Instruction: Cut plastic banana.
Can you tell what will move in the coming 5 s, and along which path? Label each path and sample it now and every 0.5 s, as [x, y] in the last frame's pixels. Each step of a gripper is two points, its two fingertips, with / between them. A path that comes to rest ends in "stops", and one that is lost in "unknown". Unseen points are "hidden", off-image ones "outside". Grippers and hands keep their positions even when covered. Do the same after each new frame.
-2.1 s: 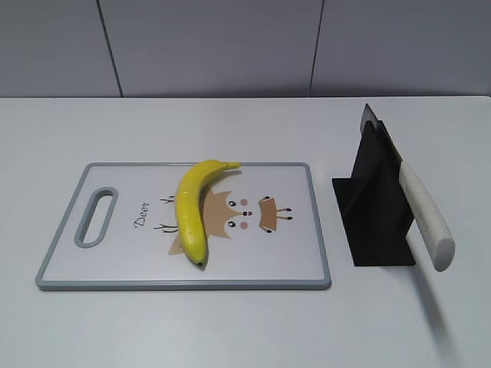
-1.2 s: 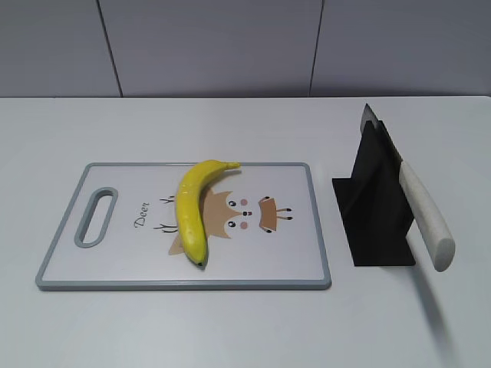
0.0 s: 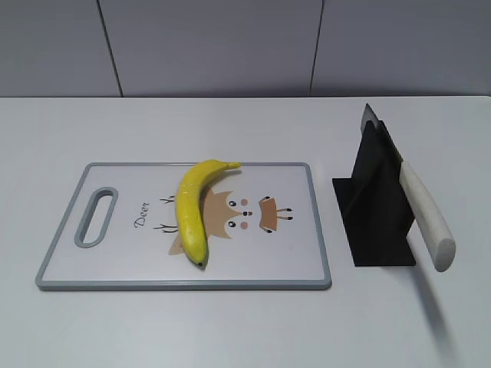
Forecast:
white-handled knife: [405, 182] [405, 182] [405, 182] [405, 182] [406, 182] [414, 174] [413, 134] [385, 72] [330, 94] [292, 103] [253, 111]
robot's left gripper: outside outside outside outside outside outside outside outside outside [56, 63]/[57, 103] [137, 106]/[132, 142]
robot's right gripper: outside outside [482, 196]/outside [411, 225]/[468, 223] [408, 247]/[443, 246] [419, 239]/[436, 238] [444, 212]/[462, 210] [440, 138]/[451, 129] [403, 142]/[406, 131] [336, 143]/[336, 132] [313, 143]/[311, 132]

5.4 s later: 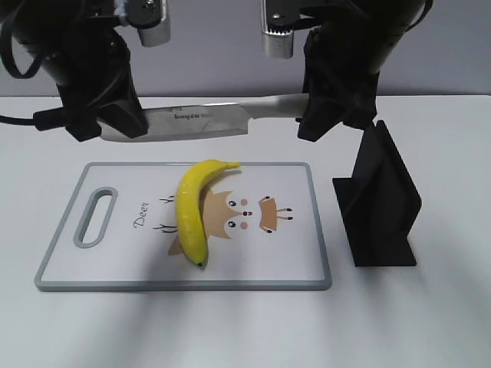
white-handled knife: [222, 118] [224, 146] [226, 173] [227, 181] [229, 183] [226, 146] [233, 117] [300, 99] [418, 94] [432, 136] [419, 150]
yellow plastic banana: [193, 205] [193, 205] [196, 204] [198, 204] [198, 204] [205, 203] stops
robot's left gripper: [142, 130]/[142, 132] [143, 158]/[143, 158] [153, 181]/[153, 181] [159, 193]/[159, 193] [159, 189]/[159, 189] [151, 152]/[151, 152] [147, 80]/[154, 124] outside/[89, 22] outside outside outside
robot's right gripper: [305, 137]/[303, 126] [290, 166]/[288, 156] [282, 189]/[282, 180] [287, 211]/[286, 202] [286, 205]/[285, 196] [288, 167]/[287, 158] [293, 136]/[293, 126] [354, 136]/[360, 126] [470, 153]/[486, 148] [444, 193]/[461, 194] [423, 205]/[440, 206]

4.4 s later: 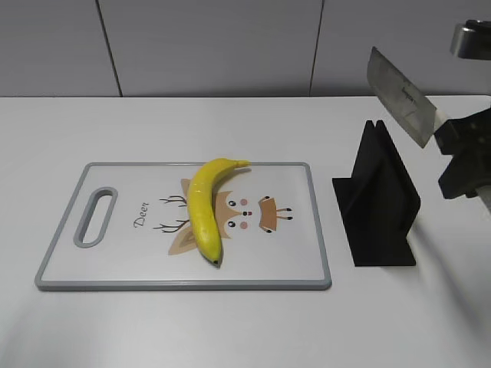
white-handled knife: [435, 133] [422, 147] [413, 156] [417, 162] [419, 164] [413, 168] [405, 176] stops
robot's right gripper: [452, 191]/[469, 191] [428, 200]/[445, 201] [414, 212]/[431, 212] [420, 219]/[438, 221] [425, 218]/[443, 220] [417, 219]/[434, 221] [410, 226]/[427, 228] [391, 219]/[450, 222] [457, 196]/outside outside outside

